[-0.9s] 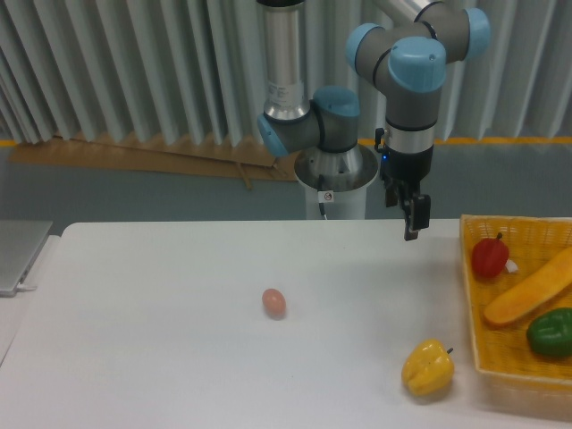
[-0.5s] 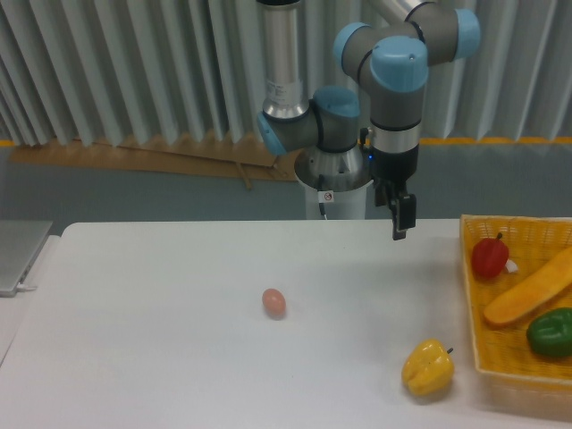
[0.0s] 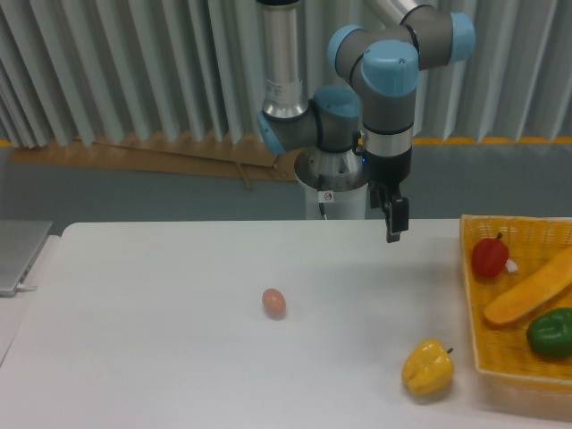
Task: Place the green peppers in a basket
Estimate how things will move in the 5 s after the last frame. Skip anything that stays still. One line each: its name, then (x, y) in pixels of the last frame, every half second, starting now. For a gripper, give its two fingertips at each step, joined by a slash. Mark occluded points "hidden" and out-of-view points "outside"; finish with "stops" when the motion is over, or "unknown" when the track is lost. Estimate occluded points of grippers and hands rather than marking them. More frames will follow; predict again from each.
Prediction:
gripper: (392, 240)/(376, 208) (394, 239)/(378, 208) (394, 241)/(378, 210) (394, 243)/(378, 211) (394, 245)/(377, 213) (396, 249)/(378, 218) (384, 272)/(366, 240) (381, 301)/(361, 268) (386, 312)/(366, 279) (387, 313)/(370, 287) (405, 307)/(386, 281)

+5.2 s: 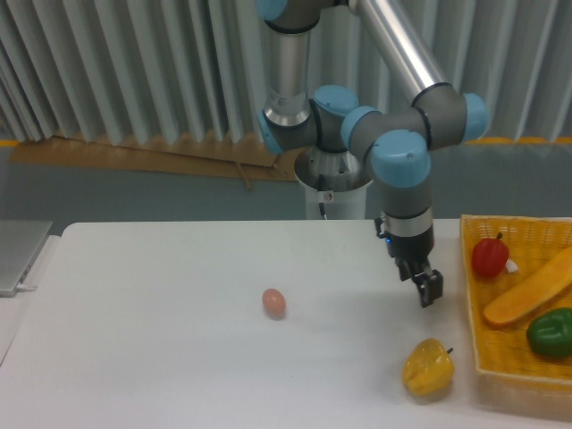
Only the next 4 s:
gripper: (426, 303)/(406, 279) (454, 291)/(435, 266) (491, 280)/(473, 255) (526, 270)/(508, 245) (535, 274)/(518, 248) (534, 281)/(513, 247) (515, 285)/(497, 251) (467, 282)/(448, 248) (416, 261)/(400, 227)

